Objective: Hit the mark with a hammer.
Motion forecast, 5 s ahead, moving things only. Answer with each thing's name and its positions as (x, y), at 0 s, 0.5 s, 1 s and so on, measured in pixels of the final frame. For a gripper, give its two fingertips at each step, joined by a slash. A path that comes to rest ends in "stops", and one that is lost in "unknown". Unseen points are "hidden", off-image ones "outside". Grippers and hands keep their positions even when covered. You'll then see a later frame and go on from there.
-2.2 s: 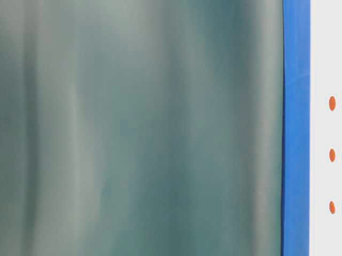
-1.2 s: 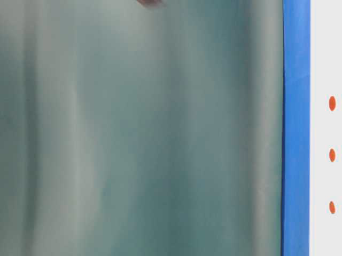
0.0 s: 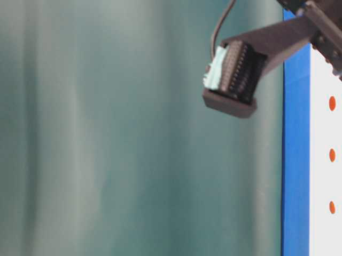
wooden mallet: hidden hidden hidden hidden hidden (237, 163) (198, 170) (171, 173) stops
robot's left gripper: outside outside outside outside outside outside outside outside outside outside (140, 244)/outside
robot's right gripper: outside outside outside (329, 140)/(326, 141) (260, 153)/(259, 151) (242, 157)/(241, 154) (207, 166)/(201, 165) (179, 169)/(171, 168) stops

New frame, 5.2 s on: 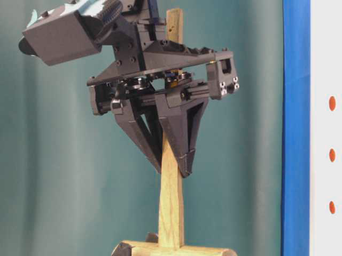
wooden mallet: (171, 174) (178, 175) (186, 176) (200, 179) (205, 180) (204, 180) (204, 180) (211, 178) (221, 151) (223, 132) (221, 129)
robot's left gripper: (139, 239)/(103, 254) (139, 241)/(115, 249) (144, 241)/(121, 248) (152, 242)/(139, 249) (146, 243)/(144, 254) (136, 248)/outside (137, 247)/outside (136, 243)/outside outside outside outside
robot's right gripper: (180, 168)/(171, 168) (182, 168)/(173, 168) (199, 170)/(185, 170) (221, 159)/(180, 163) (210, 159)/(182, 158) (232, 163)/(211, 156) (229, 157)/(227, 156) (231, 155)/(229, 155) (243, 126)/(242, 125) (245, 97)/(244, 97) (234, 101)/(233, 100)

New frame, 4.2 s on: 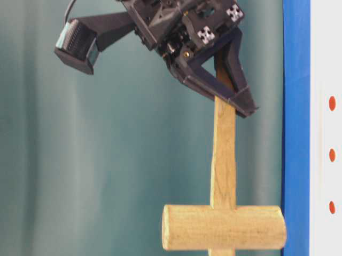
wooden mallet: (224, 133) (222, 130) (221, 128) (228, 126) (269, 129) (224, 90) (243, 82) (276, 80) (209, 45) (221, 33) (280, 34)
robot's right gripper: (244, 109)/(243, 109) (245, 97)/(244, 97) (233, 101)/(232, 100) (251, 104)/(250, 103) (309, 97)/(308, 96) (236, 59)/(235, 58) (248, 52)/(247, 52) (315, 42)/(313, 42) (225, 12)/(225, 13) outside outside

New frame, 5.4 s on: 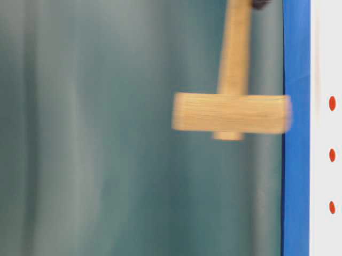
wooden mallet: (236, 39) (207, 49) (213, 92) (220, 148) (219, 151) (219, 151) (219, 151) (219, 153) (223, 155) (230, 157) (237, 160)
robot's left gripper: outside outside outside outside outside (163, 252)/outside (169, 216)/(172, 229) (172, 219)/(171, 225) (173, 220)/(170, 226) (182, 222)/(176, 227) (203, 230)/(175, 224)
robot's right gripper: outside/(259, 0) (235, 1)/(235, 2) (236, 65)/(235, 65) (238, 133)/(238, 133) (239, 134)/(238, 133) (238, 134)/(238, 133) (238, 134)/(238, 133) (239, 134)/(239, 133) (240, 133)/(239, 132) (230, 139)/(221, 131) (233, 138)/(215, 136)

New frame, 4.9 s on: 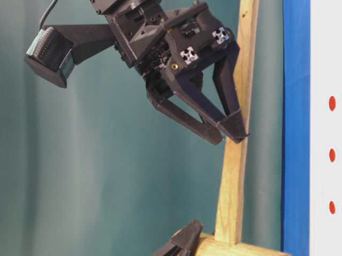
wooden mallet: (235, 159) (244, 162) (241, 161) (238, 161) (237, 158) (245, 133) (242, 103) (272, 125) hidden hidden hidden
robot's left gripper: (199, 228)/(175, 225) (218, 241)/(183, 230) (215, 239)/(179, 228) (210, 235)/(174, 224) (211, 237)/(156, 221) (210, 255)/(147, 239) outside outside outside outside outside
robot's right gripper: (233, 138)/(217, 135) (242, 137)/(218, 138) (273, 138)/(252, 139) (269, 136)/(264, 137) (267, 137)/(262, 138) (262, 109)/(258, 110) (256, 67)/(253, 69) (284, 81)/(281, 83) outside outside outside

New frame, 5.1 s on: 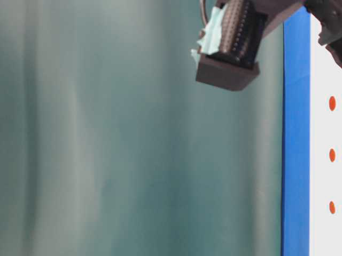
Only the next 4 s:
robot's right gripper: outside outside outside outside (189, 85)/(199, 94) outside/(135, 3) outside outside outside

